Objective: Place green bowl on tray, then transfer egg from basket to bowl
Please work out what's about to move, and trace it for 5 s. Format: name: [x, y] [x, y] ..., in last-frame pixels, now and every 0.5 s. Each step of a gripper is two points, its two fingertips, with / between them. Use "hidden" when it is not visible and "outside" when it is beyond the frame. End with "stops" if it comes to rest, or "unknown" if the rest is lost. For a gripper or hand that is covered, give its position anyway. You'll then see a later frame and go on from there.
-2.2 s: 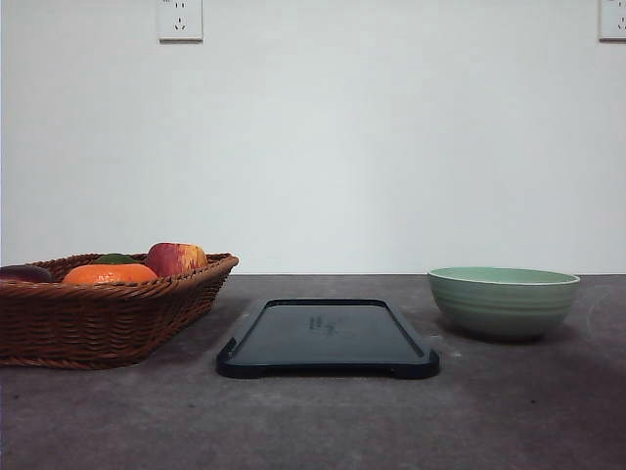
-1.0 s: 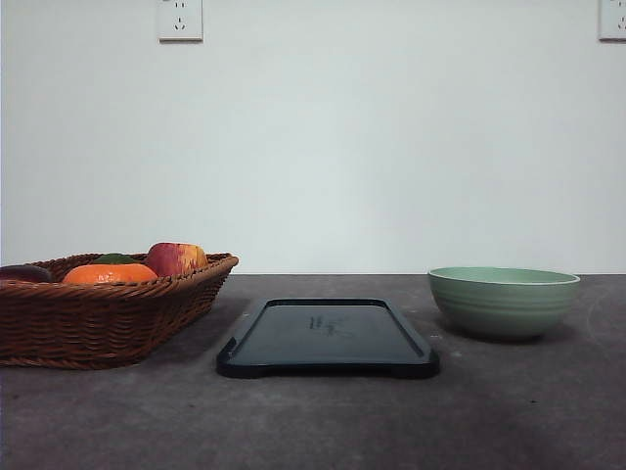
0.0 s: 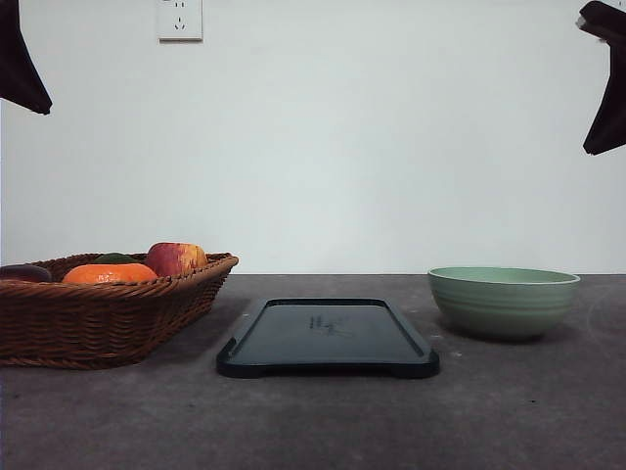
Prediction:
green ribbed bowl: [504, 303] [504, 303] [504, 303] [506, 302] [512, 301] [456, 211] [371, 200] [331, 239] [319, 269] [315, 285] [312, 296]
robot's right gripper: [573, 147]/[596, 155] [575, 140]/[610, 152] [545, 206]/[578, 214] [550, 274]/[575, 278] [568, 293]/[568, 293] [500, 190]/[500, 190] [397, 196]/[397, 196] [372, 255]/[372, 255] [369, 289]/[369, 289] [360, 270]/[379, 274] [357, 198]/[374, 204]

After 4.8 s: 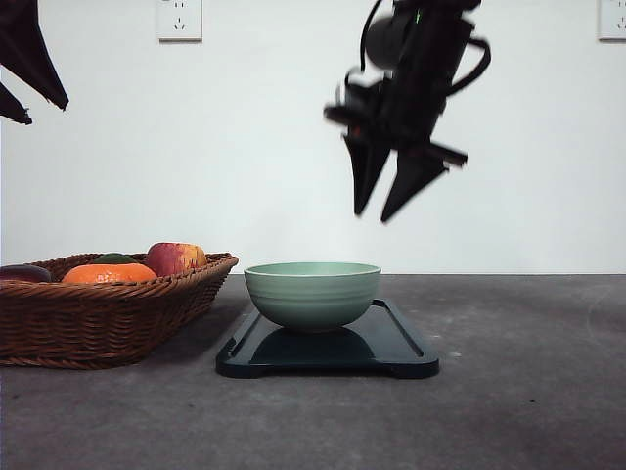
brown egg: hidden hidden hidden hidden hidden hidden hidden hidden [140, 222] [231, 192] [300, 212]
robot's left gripper: [37, 116]/[63, 107] [37, 117]/[62, 107] [32, 123]/[59, 113] [43, 171]/[79, 156] [96, 245]/[133, 236] [95, 295]/[132, 292] [103, 305]/[127, 304] [105, 304]/[124, 303] [127, 190]/[146, 187] [246, 155]/[263, 149] [304, 216]/[322, 212]
robot's right gripper: [356, 219]/[373, 224] [378, 187]/[396, 194] [486, 224]/[506, 230] [536, 165]/[556, 172] [542, 173]/[562, 180] [542, 173]/[562, 180] [541, 170]/[561, 177] [544, 172]/[565, 178] stops

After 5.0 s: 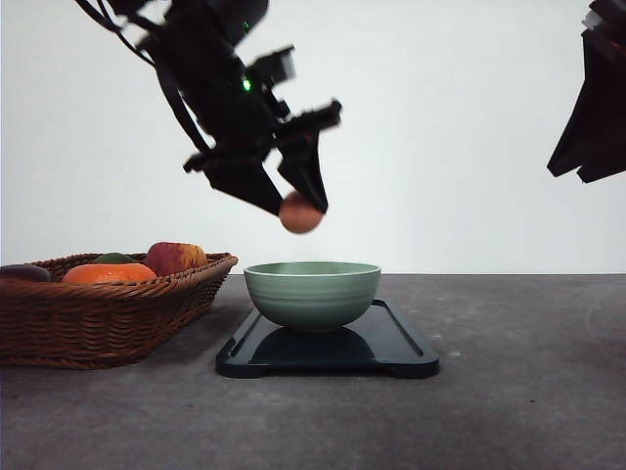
brown egg: [300, 212] [316, 268] [321, 283] hidden hidden hidden hidden hidden hidden hidden hidden
robot's left gripper: [304, 216]/[322, 212] [320, 274]/[338, 272] [327, 290]/[346, 288] [317, 302]/[351, 299] [312, 239]/[346, 233] [241, 163]/[273, 154] [77, 139]/[115, 128] outside/[38, 189] [8, 197]/[8, 197] outside outside
robot's right gripper: [548, 173]/[569, 179] [548, 173]/[569, 179] [548, 173]/[570, 179] [549, 174]/[570, 180] [549, 174]/[570, 180] [549, 174]/[570, 180] [549, 174]/[570, 180] [548, 173]/[569, 179] [554, 175]/[556, 176] stops

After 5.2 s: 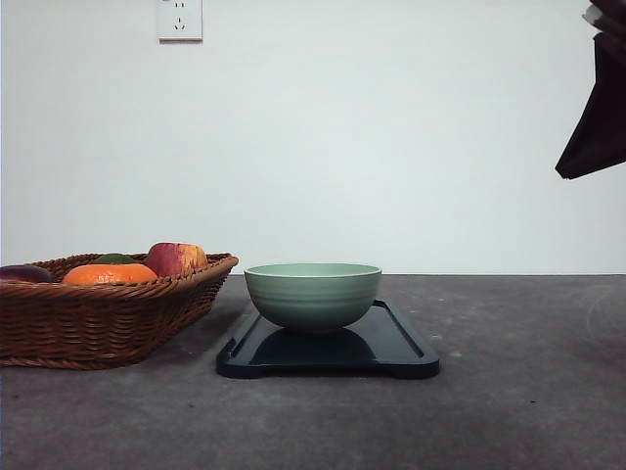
robot's right gripper: [554, 174]/[555, 175] [554, 174]/[555, 175] [554, 174]/[555, 175] outside outside stops

